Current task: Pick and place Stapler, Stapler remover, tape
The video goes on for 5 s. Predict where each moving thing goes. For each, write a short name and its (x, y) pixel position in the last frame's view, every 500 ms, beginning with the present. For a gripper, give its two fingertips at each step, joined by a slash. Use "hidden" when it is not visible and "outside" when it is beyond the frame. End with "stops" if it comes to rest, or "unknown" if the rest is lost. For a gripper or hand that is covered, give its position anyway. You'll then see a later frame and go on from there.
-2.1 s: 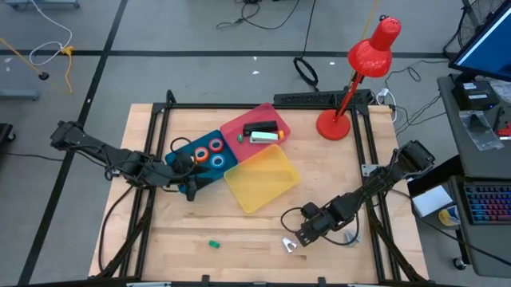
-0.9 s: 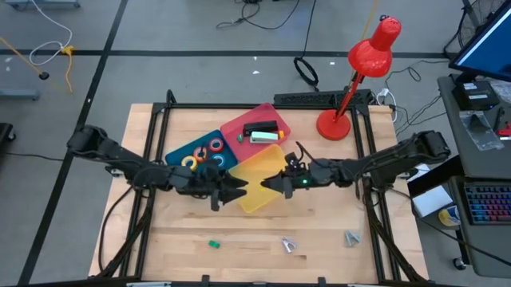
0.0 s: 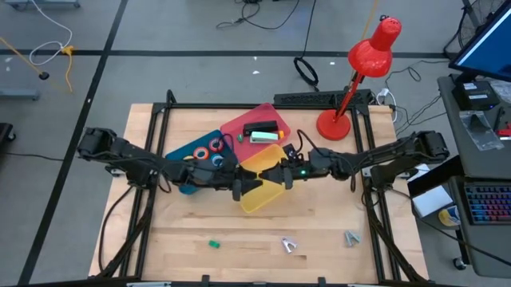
small yellow stapler: (259, 175) (259, 174) (259, 174) (245, 156) hidden hidden hidden hidden (231, 137) stops
robot's left gripper: (261, 175)/(263, 182) (267, 175)/(268, 179) (266, 179)/(267, 181) (253, 171)/(255, 173) (237, 137)/(239, 138) (238, 133)/(240, 134) (237, 136)/(240, 137) (232, 134)/(236, 136) (230, 132)/(239, 136) (228, 140)/(235, 146) (216, 193)/(223, 201)
robot's right gripper: (258, 174)/(258, 173) (258, 173)/(258, 172) (258, 175)/(258, 172) (258, 175)/(259, 170) (258, 175)/(259, 170) (258, 171)/(259, 167) (258, 172)/(259, 167) (258, 172)/(259, 167) (258, 172)/(259, 167) (259, 176)/(259, 171) (263, 190)/(261, 184)

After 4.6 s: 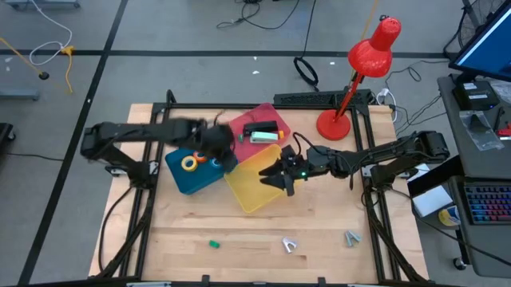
small green stapler: (214, 244) hidden hidden hidden hidden hidden hidden hidden (246, 142) (254, 139) hidden
robot's left gripper: (225, 150)/(232, 156) (215, 202)/(221, 211) (209, 227)/(210, 239) (214, 234)/(213, 246) (214, 235)/(212, 246) (213, 237)/(212, 246) (215, 232)/(215, 236) (232, 165)/(233, 169) (245, 140)/(247, 143) (247, 140)/(250, 142) (245, 143)/(247, 145)
robot's right gripper: (259, 179)/(259, 173) (263, 190)/(261, 184) (263, 191)/(261, 184) (263, 191)/(261, 184) (263, 191)/(261, 184) (263, 190)/(261, 184) (263, 190)/(261, 184) (264, 190)/(262, 183) (284, 171)/(283, 162) (310, 164)/(309, 156) (318, 160)/(317, 153)

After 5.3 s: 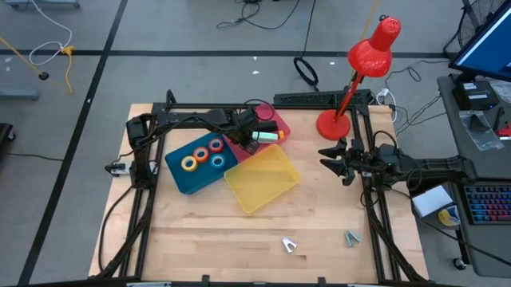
robot's left gripper: (243, 140)/(248, 144) (244, 132)/(252, 137) (261, 172)/(263, 183) (283, 202)/(283, 215) (287, 223)/(287, 236) (252, 227)/(257, 237) (231, 227)/(238, 237) (223, 228)/(229, 239) (220, 226)/(226, 237) (211, 216)/(215, 221) (202, 205)/(203, 208)
robot's right gripper: (319, 159)/(318, 152) (319, 159)/(318, 152) (319, 159)/(318, 152) (319, 159)/(318, 152) (320, 161)/(318, 155) (331, 178)/(325, 170) (319, 215)/(314, 208) (312, 245)/(310, 239) (306, 246)/(306, 240) (301, 244)/(302, 238) (299, 238)/(301, 233)

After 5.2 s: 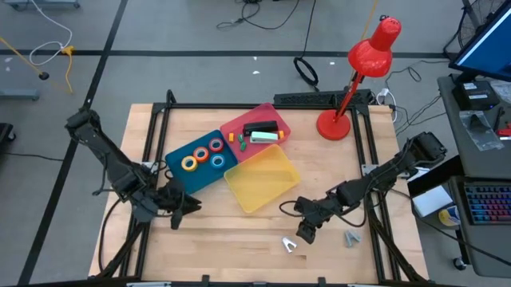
lavender staple remover: (289, 245) (289, 245) (289, 245) (289, 245) (286, 235) (271, 192) (266, 173) (268, 179) stops
robot's left gripper: (202, 204)/(202, 208) (202, 204)/(202, 208) (202, 204)/(202, 209) (202, 205)/(202, 209) (202, 205)/(202, 210) (202, 205)/(203, 209) (203, 206)/(204, 210) (209, 197)/(210, 201) (211, 185)/(210, 189) (200, 177)/(199, 182) (200, 179)/(199, 183)
robot's right gripper: (296, 235)/(299, 229) (292, 240)/(297, 231) (291, 251)/(295, 241) (290, 247)/(293, 242) (290, 243)/(290, 242) (274, 193)/(274, 192) (268, 172)/(268, 171) (269, 177)/(270, 176) (271, 178)/(271, 176) (272, 177)/(273, 174) (274, 178)/(276, 172)

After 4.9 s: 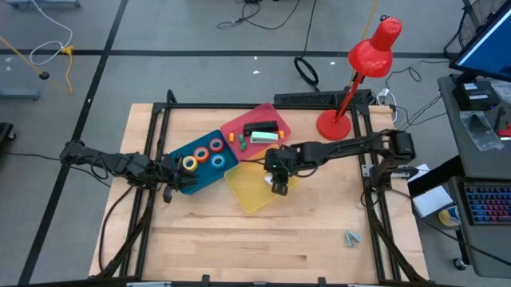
light blue staple remover: (351, 238) (351, 238) (351, 238) hidden hidden hidden (318, 228) (292, 210) (264, 192) (252, 185) hidden
robot's right gripper: (272, 178)/(273, 172) (318, 206)/(321, 201) (354, 224)/(360, 215) (348, 243)/(357, 234) (348, 247)/(359, 239) (351, 245)/(357, 241) (340, 246)/(344, 243) (291, 213)/(292, 211) (262, 196)/(263, 193) (255, 187)/(256, 183) (256, 188)/(258, 182)

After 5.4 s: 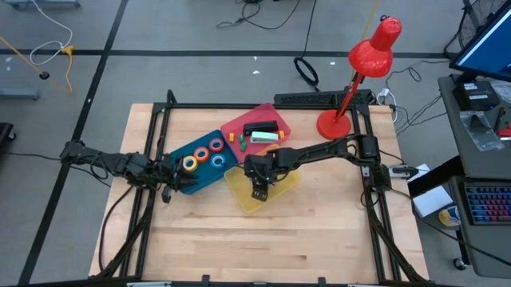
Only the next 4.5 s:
robot's right gripper: (255, 190)/(259, 180) (255, 190)/(260, 179) (265, 183)/(267, 171) (304, 175)/(305, 164) (325, 172)/(325, 160) (330, 171)/(330, 160) (322, 175)/(321, 164) (321, 171)/(322, 161) (321, 171)/(322, 160) (321, 162)/(325, 151)

